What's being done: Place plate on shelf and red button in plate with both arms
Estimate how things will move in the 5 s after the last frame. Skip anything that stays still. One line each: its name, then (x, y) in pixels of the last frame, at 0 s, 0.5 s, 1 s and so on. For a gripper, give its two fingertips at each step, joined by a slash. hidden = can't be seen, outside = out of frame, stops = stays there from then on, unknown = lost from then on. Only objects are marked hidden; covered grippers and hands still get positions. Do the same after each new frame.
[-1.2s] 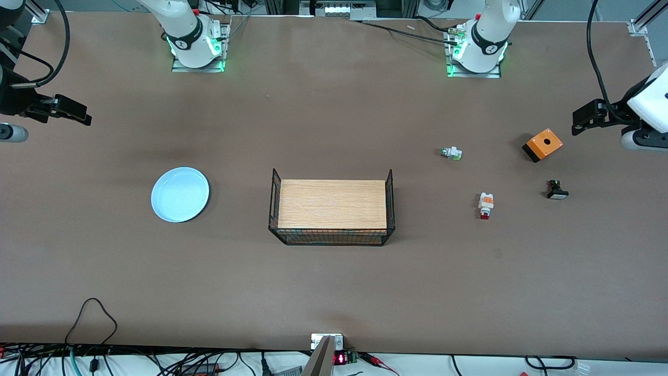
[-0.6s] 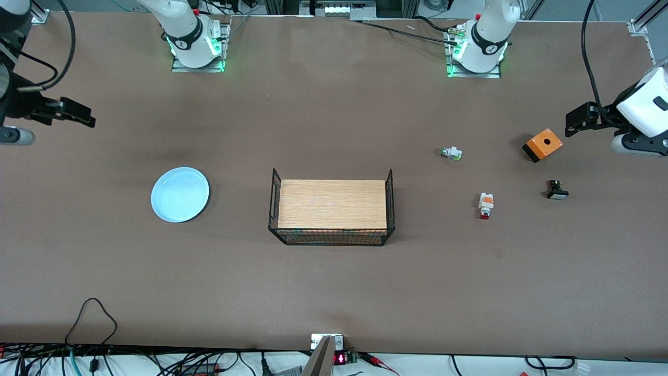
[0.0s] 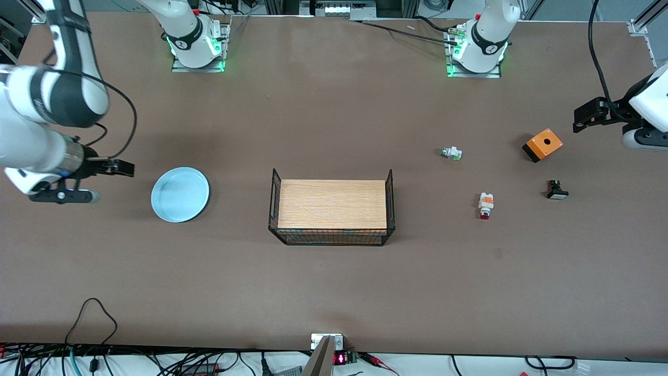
light blue plate: (179, 194) (179, 194) (179, 194) (177, 192) (174, 190) (171, 180) (183, 165) (222, 159) (289, 160) (315, 172) (330, 185)
robot's left gripper: (576, 128)/(622, 132) (573, 127)/(618, 132) (570, 128)/(615, 135) (566, 133)/(610, 139) (564, 135)/(607, 141) (559, 135)/(602, 140) (547, 128)/(591, 135) (561, 126)/(605, 131) (560, 125)/(604, 131) (554, 131)/(597, 136) (519, 175)/(554, 180)
robot's right gripper: (97, 172)/(131, 174) (119, 181)/(149, 183) (128, 194)/(156, 195) (142, 195)/(156, 195) (147, 191)/(150, 191) (139, 178)/(140, 178) (140, 159)/(141, 159) (188, 144)/(189, 145) (258, 139)/(259, 139) (296, 155)/(296, 155) (307, 165)/(308, 165)

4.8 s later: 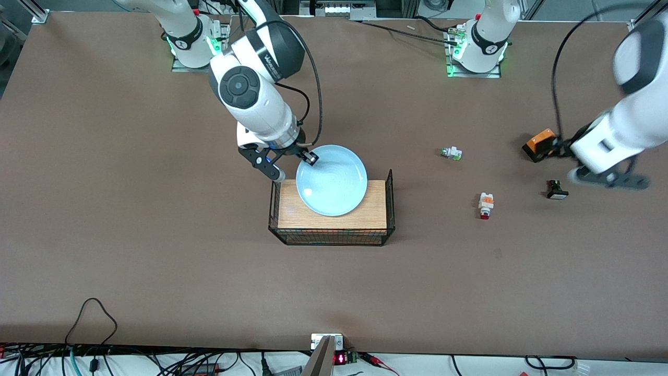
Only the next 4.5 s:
light blue plate: (331, 180) (330, 194) stops
red button with white body: (485, 206) (485, 206) (485, 206) (487, 205) (467, 200) (406, 186) (347, 173) (336, 192) stops
robot's left gripper: (537, 159)/(575, 164) (496, 193)/(526, 199) (477, 203)/(504, 211) (478, 206)/(489, 209) (484, 196)/(496, 201) (425, 174)/(439, 179) (333, 168)/(348, 171) (328, 189)/(342, 191) (326, 191)/(355, 195) (420, 155)/(460, 155)
robot's right gripper: (306, 159)/(307, 160) (306, 172)/(306, 173) (297, 175)/(304, 181) (277, 158)/(301, 178) (213, 157)/(244, 171) (116, 168)/(150, 178) (61, 149)/(97, 154) (57, 137)/(96, 139) (53, 129)/(92, 131) (50, 128)/(90, 130)

